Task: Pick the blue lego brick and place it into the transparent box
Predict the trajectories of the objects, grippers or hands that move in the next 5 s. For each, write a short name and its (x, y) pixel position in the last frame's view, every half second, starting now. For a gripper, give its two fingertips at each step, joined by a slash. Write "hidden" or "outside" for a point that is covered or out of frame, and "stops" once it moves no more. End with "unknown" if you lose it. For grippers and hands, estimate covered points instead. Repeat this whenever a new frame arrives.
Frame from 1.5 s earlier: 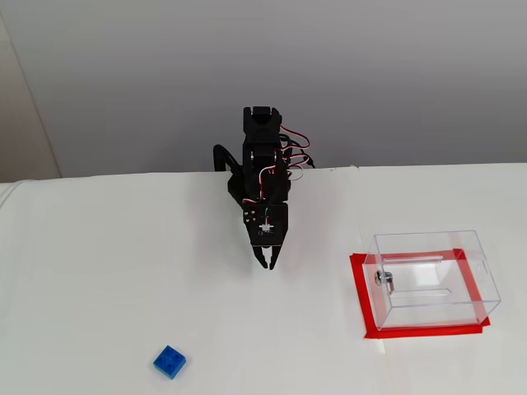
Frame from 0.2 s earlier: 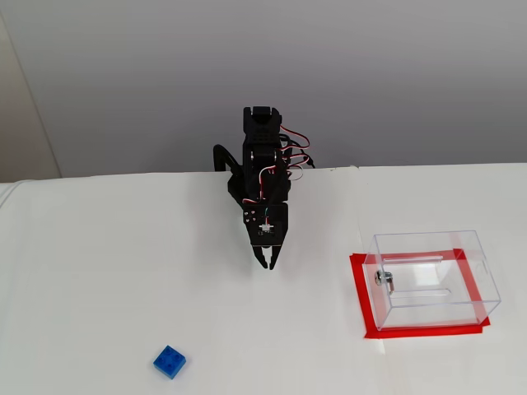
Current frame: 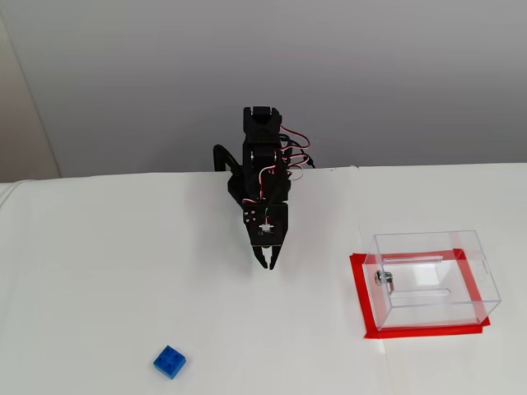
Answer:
black robot gripper: (266, 267)/(272, 269) (266, 267)/(272, 269) (266, 267)/(272, 269) (266, 267)/(272, 269) (266, 267)/(272, 269) (266, 267)/(272, 269) (266, 267)/(272, 269) (266, 269)/(271, 270) (263, 267)/(268, 269) (245, 262)/(249, 264) (221, 257)/(225, 261)

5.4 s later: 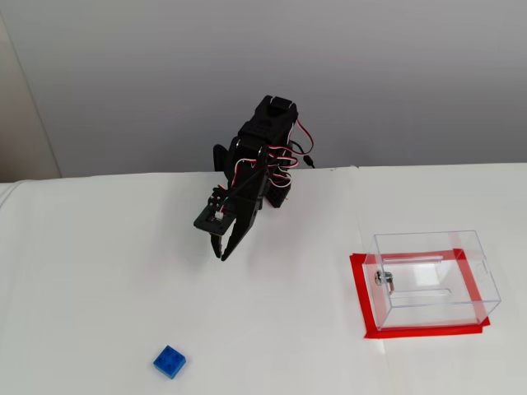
black robot gripper: (218, 257)/(223, 260) (207, 275)/(212, 278) (195, 292)/(201, 296) (183, 303)/(194, 309) (170, 309)/(190, 318) (159, 323)/(183, 332) (163, 337)/(189, 346) (160, 347)/(187, 357) (158, 355)/(185, 365) (158, 357)/(185, 367) (162, 360)/(186, 368)

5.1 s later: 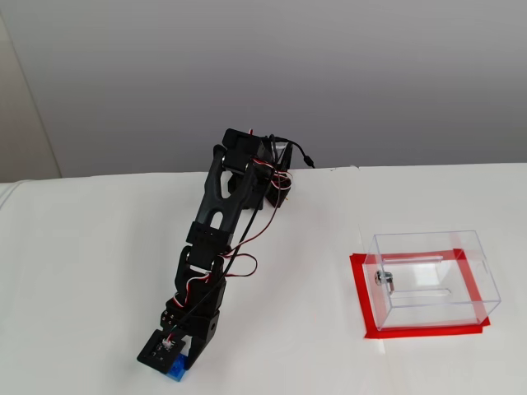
blue lego brick: (173, 366) (173, 366) (177, 347) (202, 307) (279, 302) (375, 283) (427, 256) (449, 252) (452, 254) (440, 304) (441, 304)
black robot gripper: (163, 360)/(186, 369) (163, 360)/(186, 369) (166, 341)/(193, 350) (188, 303)/(219, 309) (262, 303)/(295, 301) (358, 288)/(387, 273) (414, 266)/(433, 247) (438, 262)/(453, 243) (440, 264)/(455, 245) (434, 272)/(455, 245) (434, 272)/(455, 245)

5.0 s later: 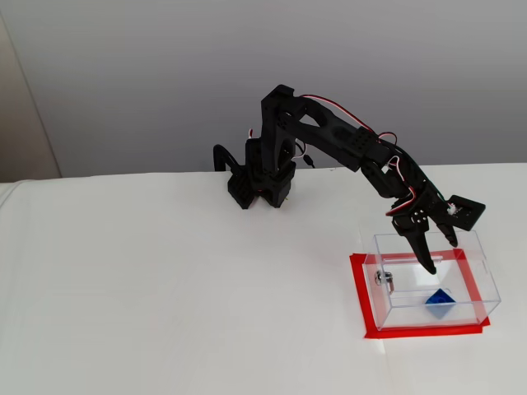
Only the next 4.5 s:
black robot gripper: (434, 272)/(455, 245) (457, 246)/(461, 242) (436, 253)/(441, 249) (373, 255)/(380, 253) (307, 255)/(314, 255) (276, 255)/(283, 256) (269, 266)/(275, 267) stops

